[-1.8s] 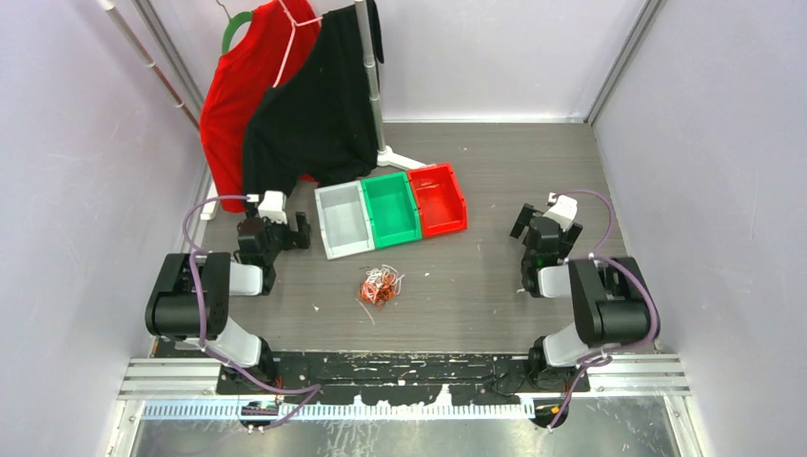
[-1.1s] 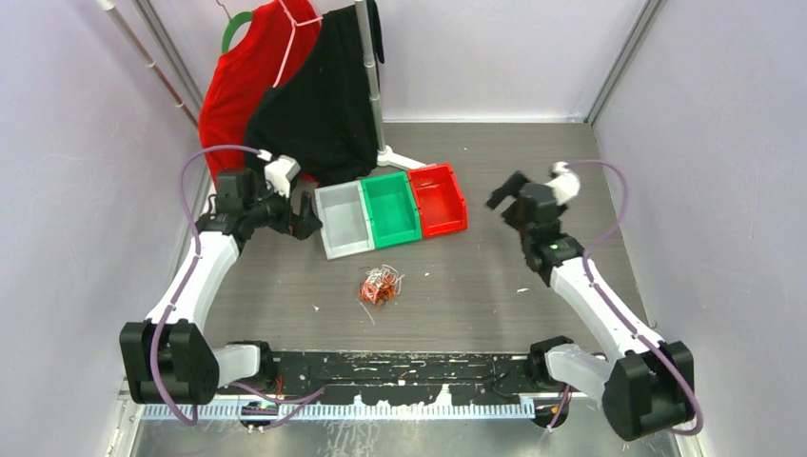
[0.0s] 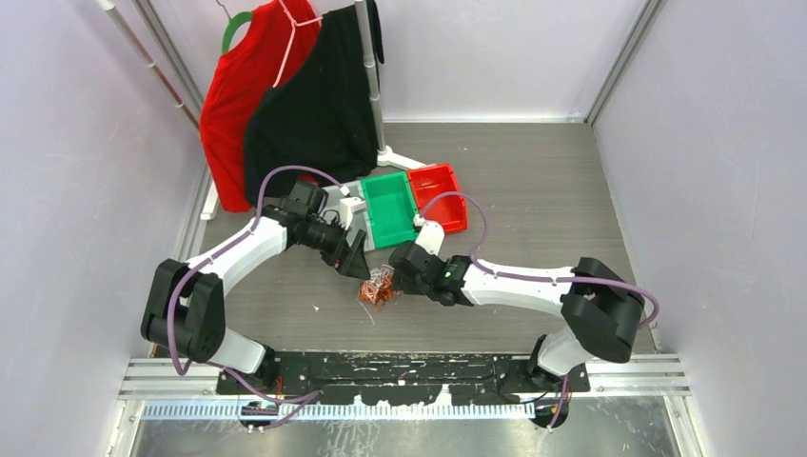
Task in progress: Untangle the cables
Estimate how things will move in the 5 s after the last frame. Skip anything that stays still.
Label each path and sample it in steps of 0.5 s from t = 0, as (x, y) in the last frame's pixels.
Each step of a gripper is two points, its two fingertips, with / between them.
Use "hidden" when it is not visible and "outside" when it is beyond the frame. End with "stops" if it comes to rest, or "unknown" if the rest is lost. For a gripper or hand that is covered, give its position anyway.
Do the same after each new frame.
robot's left gripper: (356, 264)/(370, 276) (362, 271)/(372, 281) (371, 280)/(375, 284) (369, 273)/(370, 274) (373, 271)/(373, 272) (377, 274)/(377, 274) (378, 275)/(379, 275) (379, 274)/(379, 274) (380, 275)/(381, 275) (383, 271)/(384, 271) (384, 264)/(385, 264)
robot's right gripper: (394, 279)/(411, 281) (395, 277)/(397, 277) (402, 284)/(403, 284) (402, 277)/(425, 278) (385, 284)/(410, 273) (369, 279)/(393, 267) (403, 270)/(419, 266) (409, 272)/(431, 266) (378, 277)/(402, 267) (373, 270)/(397, 262) (395, 275)/(415, 270)

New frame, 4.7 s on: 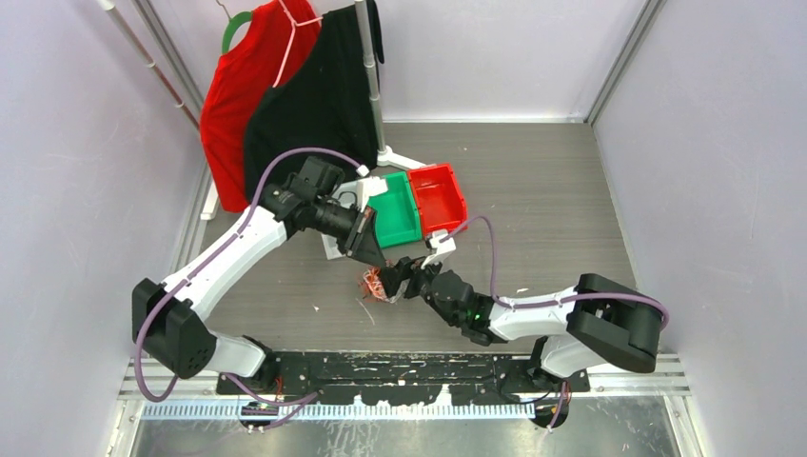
orange cable: (376, 284) (384, 286) (398, 277) (402, 281) (422, 293) (395, 302) (391, 301) (387, 299) (383, 300) (378, 306) (367, 309)
white cable: (382, 287) (395, 288) (415, 282) (427, 287) (439, 293) (408, 302) (404, 302) (400, 302) (398, 302) (393, 307) (384, 309)
thin black cable: (378, 283) (389, 282) (406, 273) (405, 274) (425, 280) (382, 295) (375, 297) (368, 298) (370, 296) (371, 298) (367, 285)
robot's left gripper: (386, 265)/(386, 265) (381, 261)/(382, 262) (371, 262)/(371, 263) (341, 280)/(341, 281) (329, 282)/(338, 302) (364, 271)/(372, 292) (379, 280)/(384, 299) (383, 288)/(384, 292) (379, 275)/(380, 277) (377, 277)/(377, 278) (378, 251)/(379, 253)
robot's right gripper: (378, 268)/(403, 261) (400, 273)/(417, 269) (432, 268)/(433, 268) (457, 272)/(458, 272) (446, 275)/(447, 275) (411, 277)/(412, 277) (399, 279)/(400, 279) (398, 278)/(399, 278) (406, 274)/(412, 272) (396, 276)/(420, 264) (368, 280)/(390, 264)

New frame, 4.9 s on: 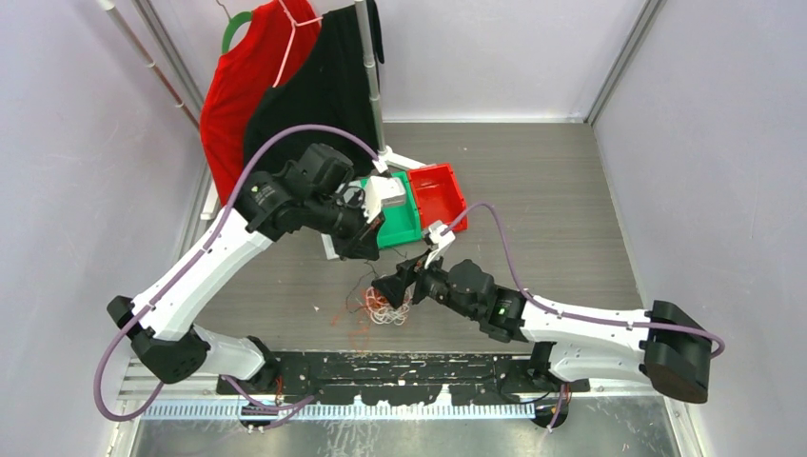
orange cable: (369, 309) (356, 308) (357, 307) (357, 313) (363, 311) (368, 313) (369, 312) (374, 308) (373, 309) (377, 307) (386, 303)
white cable: (387, 309) (371, 309) (373, 309) (373, 313) (381, 307) (386, 307) (388, 307) (388, 303) (386, 303) (390, 304) (396, 305)
thin black cable: (367, 287) (366, 278) (376, 255) (363, 216) (339, 185) (326, 190) (345, 197) (347, 243) (346, 237) (347, 241) (356, 265)
robot's left gripper: (379, 255)/(379, 256) (381, 243)/(381, 245) (391, 201)/(391, 203) (349, 112)/(350, 114) (276, 19)/(279, 21) (281, 69)/(283, 71) (315, 94)/(317, 96) (329, 188)/(331, 189) (338, 174)/(339, 176) (323, 151)/(324, 153) (328, 193)/(337, 207)
robot's right gripper: (373, 281)/(395, 266) (353, 273)/(372, 261) (349, 285)/(367, 274) (364, 303)/(383, 292) (372, 300)/(391, 290) (376, 291)/(399, 278) (371, 284)/(383, 276) (383, 265)/(383, 265) (373, 292)/(395, 269) (377, 278)/(388, 266) (375, 269)/(375, 269)

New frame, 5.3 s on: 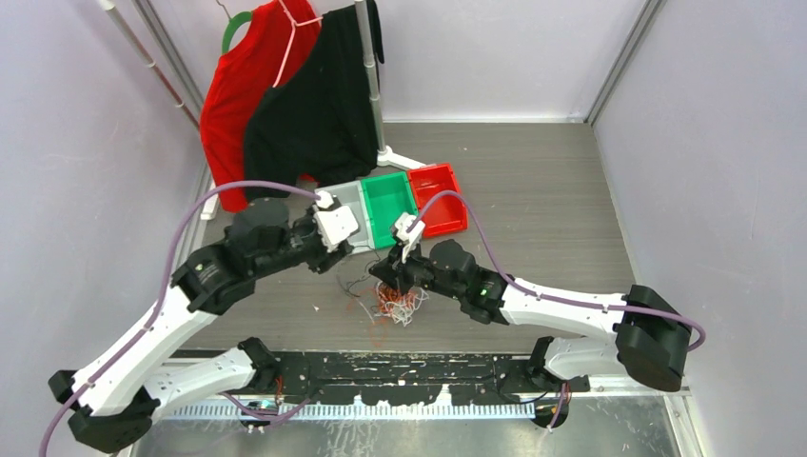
orange cable: (391, 300) (385, 303) (383, 307) (376, 306) (367, 309) (363, 312) (365, 307) (374, 309) (390, 321) (391, 320) (392, 314)
white cable: (400, 306) (393, 308) (388, 313) (380, 313) (371, 317) (365, 322) (365, 318) (374, 320) (390, 334) stops
thin black cable: (361, 278) (355, 288) (348, 289) (344, 286) (332, 281) (325, 277) (326, 270) (333, 252) (353, 206) (356, 173) (364, 207)
robot's left gripper: (344, 223)/(355, 246) (360, 252)/(367, 283) (365, 265)/(367, 278) (365, 271)/(365, 273) (360, 277)/(360, 279) (358, 275)/(358, 277) (362, 270)/(362, 272) (364, 241)/(365, 243) (358, 159)/(359, 162) (335, 112)/(337, 114) (364, 170)/(365, 172)
robot's right gripper: (370, 269)/(370, 268) (362, 272)/(362, 272) (355, 280)/(355, 280) (356, 278)/(361, 269) (349, 285)/(358, 268) (362, 311)/(368, 293) (347, 288)/(355, 275) (353, 294)/(359, 285) (370, 313)/(378, 303) (368, 310)/(383, 294) (380, 276)/(405, 250)

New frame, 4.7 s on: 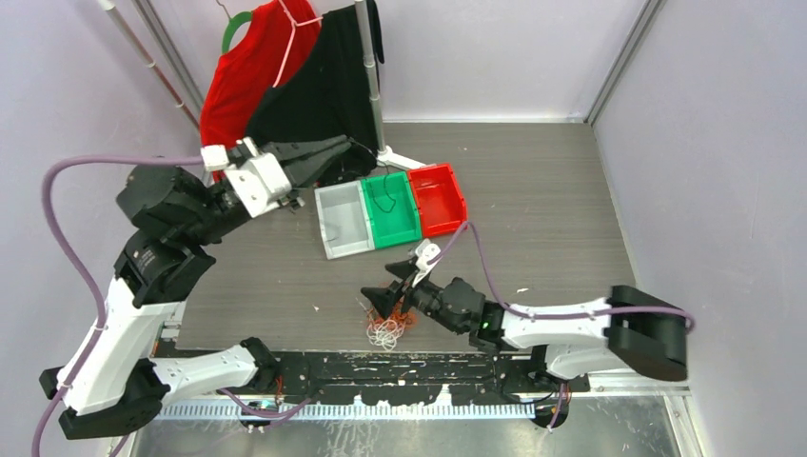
thin black cable: (361, 184) (367, 222) (357, 245) (352, 232) (347, 220) (343, 205) (343, 212) (347, 224) stops
robot's left gripper: (349, 138)/(350, 140) (361, 177)/(362, 179) (363, 203)/(364, 204) (369, 212)/(369, 214) (350, 168)/(350, 169) (351, 152)/(351, 154) (348, 173)/(349, 174) (344, 194)/(345, 195) (347, 204)/(348, 206) (349, 183)/(363, 207) (333, 177)/(352, 208)
robot's right gripper: (362, 288)/(384, 266) (391, 278)/(416, 249) (378, 262)/(404, 234) (369, 227)/(386, 213) (381, 220)/(405, 207) (398, 227)/(422, 215) (402, 229)/(426, 218) (407, 233)/(431, 222) (412, 236)/(436, 226) stops

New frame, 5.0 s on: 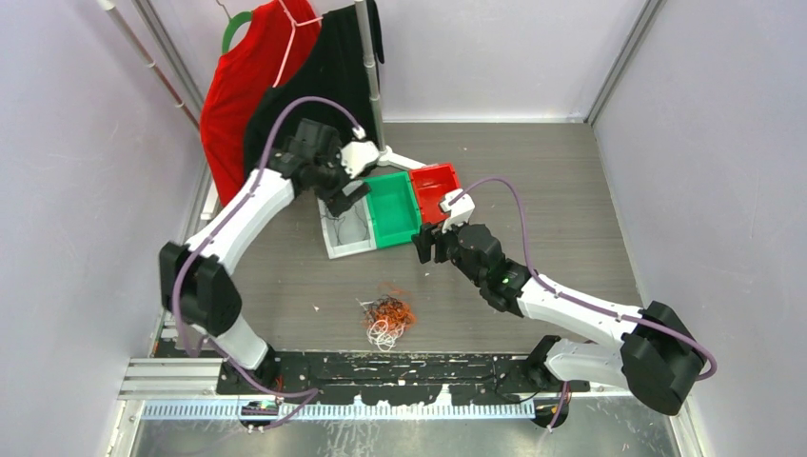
robot's left gripper: (330, 176)/(350, 207) (311, 205)/(328, 229) (327, 212)/(333, 221) (339, 220)/(339, 221) (345, 220)/(348, 227) (342, 188)/(359, 218) (296, 187)/(316, 208) (305, 195)/(317, 208) (315, 194)/(315, 195) (343, 211)/(344, 212) (339, 208)/(354, 229)

